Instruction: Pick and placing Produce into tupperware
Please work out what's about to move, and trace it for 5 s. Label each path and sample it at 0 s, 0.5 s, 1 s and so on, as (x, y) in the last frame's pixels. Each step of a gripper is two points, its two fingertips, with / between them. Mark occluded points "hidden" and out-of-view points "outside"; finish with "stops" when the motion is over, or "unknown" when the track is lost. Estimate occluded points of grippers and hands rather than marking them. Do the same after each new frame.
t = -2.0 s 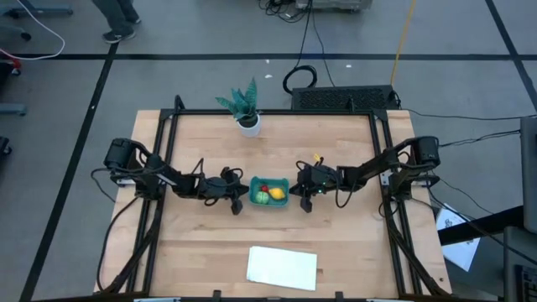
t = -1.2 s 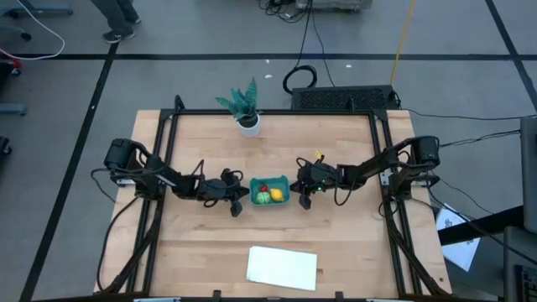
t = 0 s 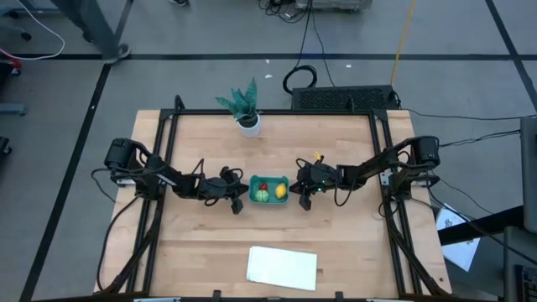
robot's left gripper: (253, 189)/(253, 189) (252, 189)/(253, 189) (251, 189)/(251, 190) (248, 188)/(248, 188) (248, 189)/(248, 189) (246, 190)/(246, 190) (241, 188)/(241, 188) (231, 177)/(231, 177) (219, 168)/(219, 168) (215, 171)/(215, 171) (212, 175)/(212, 175)
robot's right gripper: (286, 189)/(286, 189) (286, 189)/(286, 189) (286, 189)/(286, 189) (285, 189)/(285, 189) (285, 189)/(285, 189) (286, 190)/(286, 190) (291, 188)/(291, 188) (304, 181)/(304, 181) (317, 169)/(317, 169) (322, 166)/(322, 166) (326, 164)/(326, 164)

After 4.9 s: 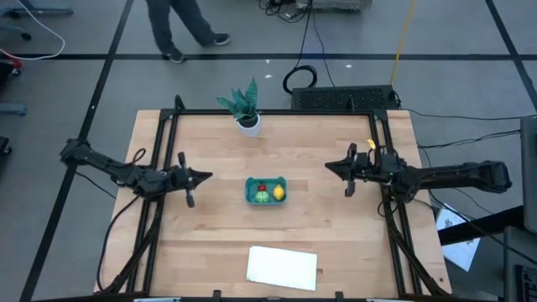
robot's left gripper: (213, 174)/(213, 174) (207, 174)/(207, 174) (203, 168)/(203, 168) (203, 169)/(203, 169) (204, 172)/(204, 172) (207, 169)/(207, 169) stops
robot's right gripper: (325, 164)/(325, 164) (334, 160)/(334, 160) (337, 163)/(337, 163) (341, 164)/(341, 164) (340, 167)/(340, 167) stops

